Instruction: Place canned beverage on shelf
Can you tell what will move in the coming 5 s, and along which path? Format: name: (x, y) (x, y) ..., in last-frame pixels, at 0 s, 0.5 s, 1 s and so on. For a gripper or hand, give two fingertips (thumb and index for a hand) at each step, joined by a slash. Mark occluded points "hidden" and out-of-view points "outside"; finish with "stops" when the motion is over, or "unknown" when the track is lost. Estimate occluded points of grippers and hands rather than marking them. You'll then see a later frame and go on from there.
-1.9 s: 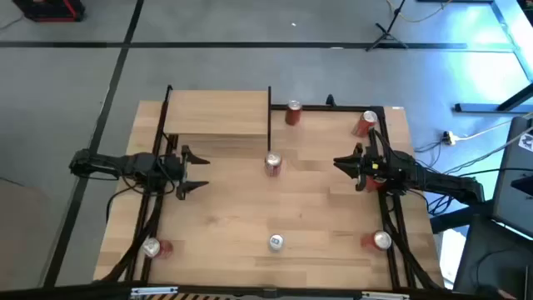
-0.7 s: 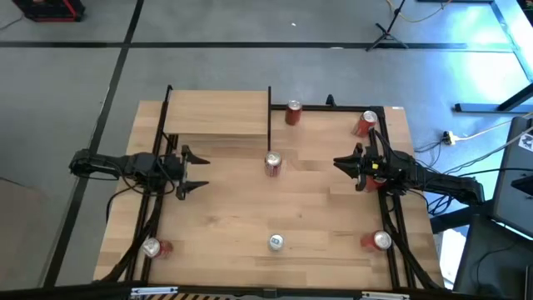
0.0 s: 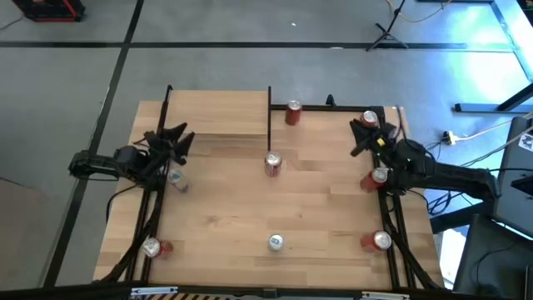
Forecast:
robot's left gripper: (186, 123)/(193, 131) (183, 120)/(191, 127) (184, 120)/(191, 127) (188, 123)/(194, 133) (182, 118)/(186, 126) (175, 114)/(179, 120) (175, 114)/(179, 120) (175, 114)/(179, 119) (181, 117)/(185, 124) stops
robot's right gripper: (350, 121)/(352, 120) (349, 102)/(352, 100) (316, 95)/(321, 91) (296, 94)/(307, 88) (293, 92)/(304, 85) (288, 97)/(299, 92) (289, 97)/(301, 90) (317, 104)/(328, 95) (354, 146)/(366, 135) (360, 168)/(371, 157) (369, 177)/(380, 166)

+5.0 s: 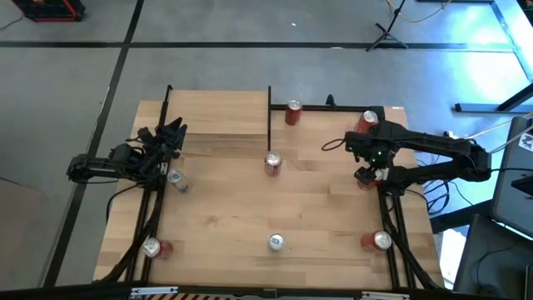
red soda can: (371, 178) (373, 178) (356, 172) (319, 141) (295, 131) (298, 163) (299, 181) (300, 185) stops
robot's left gripper: (182, 118)/(186, 125) (182, 118)/(186, 125) (182, 118)/(186, 125) (188, 114)/(195, 125) (199, 116)/(205, 128) (222, 135)/(226, 147) (227, 149)/(230, 160) (227, 154)/(229, 165) stops
robot's right gripper: (369, 177)/(380, 166) (371, 180)/(381, 169) (360, 172)/(365, 163) (326, 142)/(329, 130) (304, 127)/(306, 114) (306, 162)/(304, 149) (313, 184)/(308, 173) (310, 193)/(302, 182) (306, 198)/(299, 177) (308, 189)/(312, 170) (304, 191)/(311, 173)

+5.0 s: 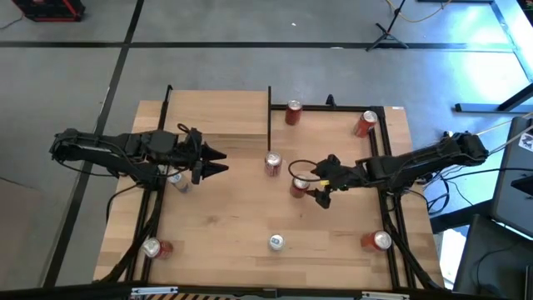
red soda can: (300, 186) (300, 186) (297, 186) (290, 179) (270, 134) (257, 107) stops
human hand: outside outside outside outside outside outside (283, 297)/(279, 283) (286, 295)/(280, 279) (293, 294)/(287, 276) outside outside
robot's left gripper: (227, 157)/(228, 167) (227, 156)/(229, 166) (227, 156)/(229, 165) (217, 149)/(216, 158) (216, 146)/(215, 158) (215, 144)/(215, 155) (215, 139)/(216, 150) (214, 138)/(216, 149) (214, 136)/(216, 147) (213, 135)/(216, 145) (212, 130)/(216, 139)
robot's right gripper: (304, 191)/(311, 173) (295, 188)/(303, 171) (293, 190)/(298, 177) (285, 180)/(289, 166) (261, 120)/(267, 106) (251, 108)/(255, 96) (252, 107)/(255, 95) (253, 106)/(256, 92) (256, 101)/(261, 83) (284, 101)/(289, 86) (291, 105)/(298, 92)

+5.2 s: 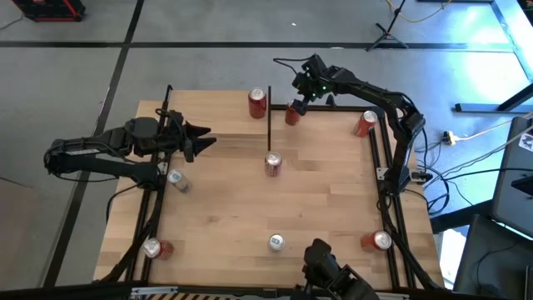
red soda can: (293, 112) (293, 112) (293, 112) (293, 112) (294, 112) (291, 115) (285, 122) (266, 123) (256, 120) stops
robot's left gripper: (211, 130)/(216, 138) (211, 128)/(216, 136) (210, 128)/(216, 137) (210, 128)/(216, 137) (210, 127)/(215, 135) (210, 127)/(216, 135) (212, 132)/(216, 141) (214, 140)/(216, 152) stops
robot's right gripper: (290, 106)/(298, 94) (288, 106)/(297, 95) (289, 103)/(299, 91) (286, 108)/(296, 96) (288, 113)/(298, 101) (291, 115)/(296, 105) (291, 127)/(291, 114) (261, 121)/(263, 105) (252, 122)/(255, 107) (252, 120)/(255, 105) (250, 119)/(254, 101)

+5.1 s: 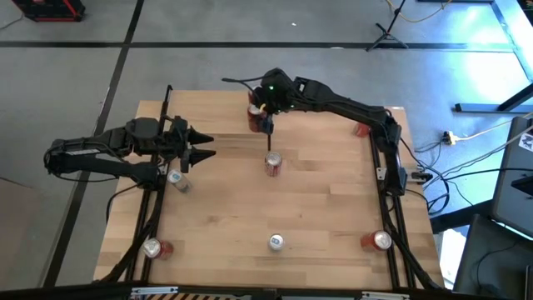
robot's left gripper: (214, 140)/(216, 152) (215, 130)/(218, 141) (245, 149)/(248, 162) (270, 152)/(279, 166) (274, 151)/(285, 161) (274, 151)/(284, 161) (271, 151)/(281, 162) (272, 154)/(281, 164) (276, 158)/(285, 169) stops
robot's right gripper: (250, 119)/(254, 101) (273, 123)/(276, 104) (303, 152)/(306, 132) (321, 169)/(322, 149) stops

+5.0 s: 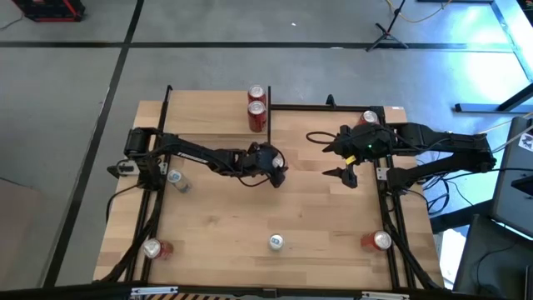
maroon soda can with white lettering: (277, 166) (265, 158) (253, 149) (233, 133) (231, 114) (234, 106) stops
robot's left gripper: (276, 159)/(284, 168) (275, 161)/(283, 169) (255, 146)/(263, 154) (225, 117)/(235, 123) (217, 90)/(229, 94) (230, 92)/(242, 95) (230, 92)/(244, 96) (228, 92)/(244, 98) (232, 117)/(240, 130) (207, 177)/(218, 190) (175, 221)/(190, 235)
robot's right gripper: (323, 172)/(323, 152) (323, 172)/(323, 152) (323, 172)/(323, 152) (321, 171)/(322, 151) (317, 160)/(322, 142) stops

